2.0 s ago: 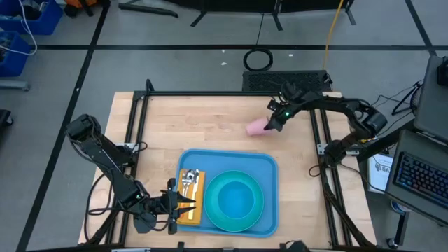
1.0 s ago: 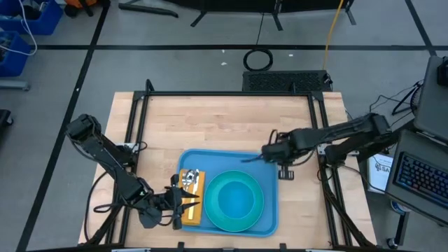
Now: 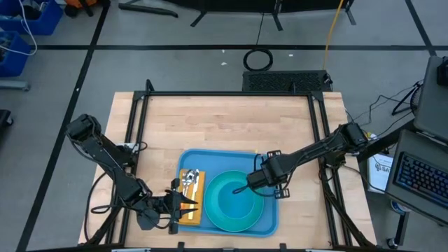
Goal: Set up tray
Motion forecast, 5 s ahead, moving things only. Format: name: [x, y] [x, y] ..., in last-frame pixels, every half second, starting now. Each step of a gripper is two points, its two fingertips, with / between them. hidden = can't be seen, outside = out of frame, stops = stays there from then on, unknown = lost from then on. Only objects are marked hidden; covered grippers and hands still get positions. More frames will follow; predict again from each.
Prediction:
robot's left gripper: [198, 204]/[198, 209] [198, 204]/[198, 209] [198, 203]/[198, 209] [198, 203]/[198, 209] [199, 201]/[199, 206] [196, 205]/[196, 205] [214, 206]/[214, 207] [211, 151]/[211, 151] [180, 150]/[180, 150] [170, 146]/[170, 147] [173, 145]/[173, 147]
robot's right gripper: [278, 177]/[278, 176] [273, 179]/[272, 176] [275, 177]/[275, 172] [269, 178]/[270, 172] [261, 181]/[261, 179] [265, 204]/[265, 204] [281, 187]/[281, 187] [294, 164]/[294, 164] [293, 158]/[293, 158] [294, 148]/[294, 148] [295, 138]/[295, 138]

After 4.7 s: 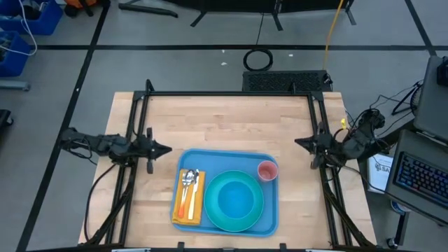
robot's right gripper: [295, 141]/[295, 141] [293, 144]/[293, 144] [287, 153]/[287, 153] [288, 152]/[288, 152] [288, 152]/[288, 152] [302, 190]/[302, 190] [311, 199]/[311, 199] [292, 175]/[292, 175] stops

